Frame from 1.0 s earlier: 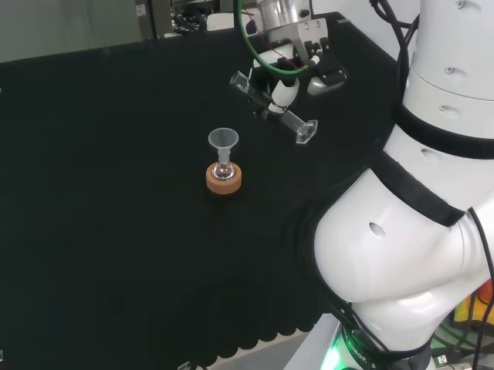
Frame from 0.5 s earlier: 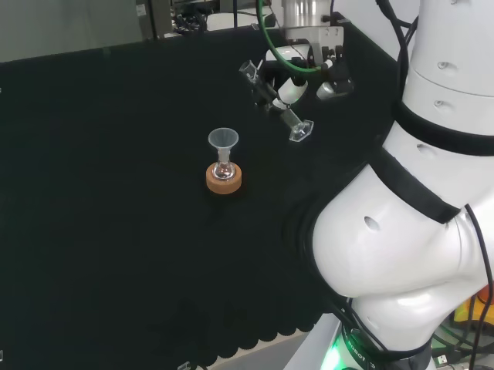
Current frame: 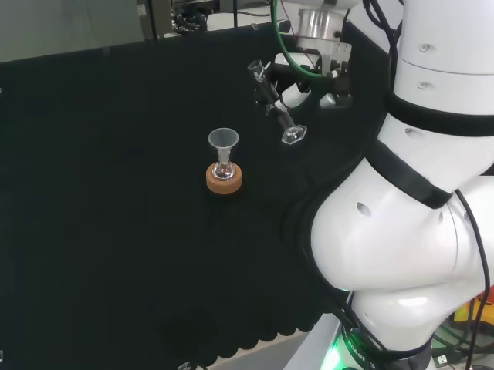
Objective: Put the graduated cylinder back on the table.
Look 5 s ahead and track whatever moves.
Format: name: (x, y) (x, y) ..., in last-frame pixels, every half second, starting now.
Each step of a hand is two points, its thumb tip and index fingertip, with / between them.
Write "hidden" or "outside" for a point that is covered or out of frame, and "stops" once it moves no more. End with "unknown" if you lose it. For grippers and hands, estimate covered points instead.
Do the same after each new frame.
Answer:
clear graduated cylinder: (276, 103) (272, 106) (269, 109) (269, 110) (270, 111) (272, 111) stops
robot hand: (270, 109)/(259, 89) (266, 113)/(257, 95) (263, 117)/(256, 99) (263, 117)/(256, 100) (264, 119)/(257, 102) (266, 119)/(258, 102) (267, 117)/(260, 100) (269, 114)/(261, 94) (269, 112)/(263, 82) (277, 100)/(271, 68) (286, 87)/(282, 52)

